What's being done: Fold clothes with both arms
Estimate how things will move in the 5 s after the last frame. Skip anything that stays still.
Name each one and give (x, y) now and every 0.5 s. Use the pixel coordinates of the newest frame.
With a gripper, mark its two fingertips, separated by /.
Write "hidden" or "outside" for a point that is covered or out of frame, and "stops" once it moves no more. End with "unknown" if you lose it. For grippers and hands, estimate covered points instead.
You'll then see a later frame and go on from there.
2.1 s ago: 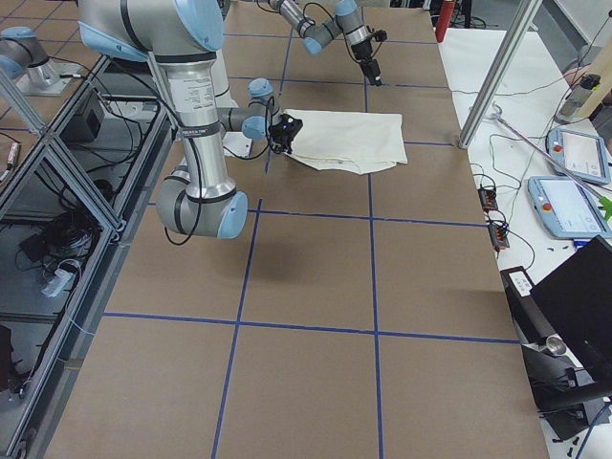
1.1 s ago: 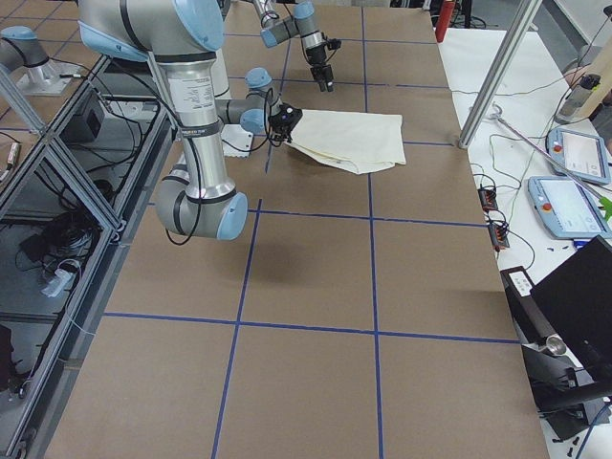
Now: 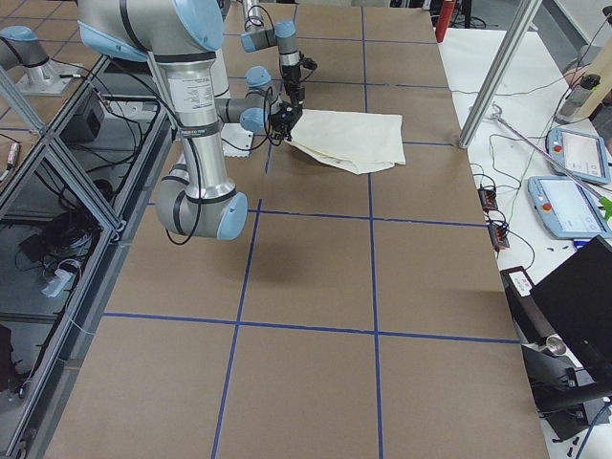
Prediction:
robot's left gripper: (295, 107)/(301, 109) (290, 109)/(296, 112) (288, 110)/(293, 113) (290, 110)/(290, 111) (282, 101)/(282, 101) (280, 85)/(281, 85) (322, 92)/(322, 92) (350, 97)/(351, 97) (359, 104)/(360, 104) (359, 90)/(361, 92) (355, 93)/(355, 93)
robot's right gripper: (291, 140)/(290, 140) (291, 139)/(290, 140) (291, 139)/(290, 139) (291, 137)/(290, 138) (287, 135)/(286, 135) (288, 124)/(287, 125) (328, 131)/(327, 131) (345, 142)/(345, 142) (353, 149)/(353, 150) (355, 151)/(355, 152) (358, 152)/(357, 152)

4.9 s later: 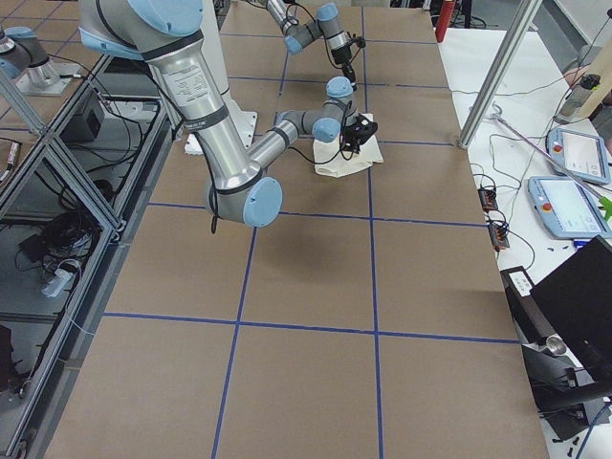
robot's left gripper: (355, 92)/(355, 92) (351, 103)/(351, 103) (340, 112)/(340, 112) (325, 121)/(325, 121) (305, 122)/(305, 122) (297, 112)/(297, 112) (295, 107)/(295, 107) stops
robot's right gripper: (358, 152)/(357, 152) (359, 151)/(359, 151) (363, 150)/(363, 151) (365, 152)/(364, 153) (365, 153)/(364, 153) (375, 144)/(371, 149) (370, 138)/(361, 147) (344, 150)/(344, 150) (352, 149)/(352, 149) (372, 149)/(372, 149) (375, 139)/(375, 139)

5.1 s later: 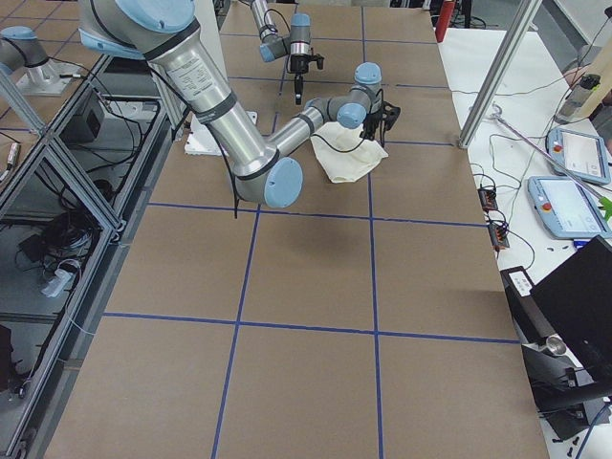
robot's left gripper: (299, 106)/(299, 106) (301, 105)/(301, 105) (301, 105)/(301, 105) (301, 105)/(301, 105) (301, 105)/(301, 105) (306, 104)/(306, 104) (329, 99)/(329, 99) (336, 103)/(336, 103) (324, 121)/(324, 121) (318, 127)/(318, 127) (316, 121)/(316, 121)
robot's right gripper: (370, 140)/(370, 140) (343, 149)/(343, 149) (348, 156)/(348, 156) (356, 155)/(356, 155) (371, 152)/(371, 152) (394, 152)/(394, 152) (406, 145)/(406, 145) (398, 149)/(398, 149) (392, 153)/(392, 153) stops

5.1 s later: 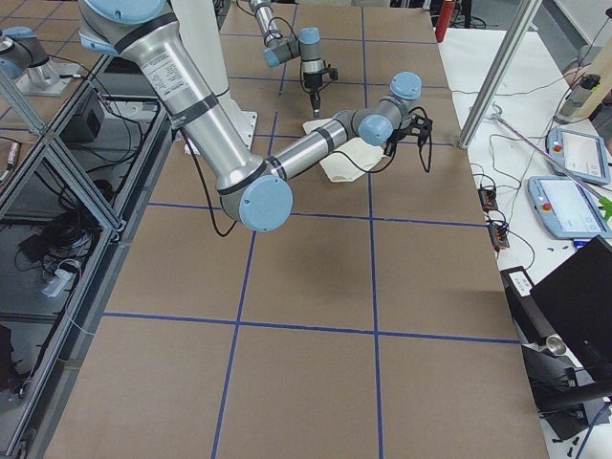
robot's left gripper: (317, 118)/(317, 118) (330, 92)/(330, 92) (346, 46)/(346, 46) outside outside outside outside outside stops
robot's right gripper: (389, 154)/(389, 154) (382, 174)/(382, 174) (371, 228)/(371, 228) (361, 258)/(361, 259) (348, 256)/(348, 278) (344, 251)/(345, 281) stops

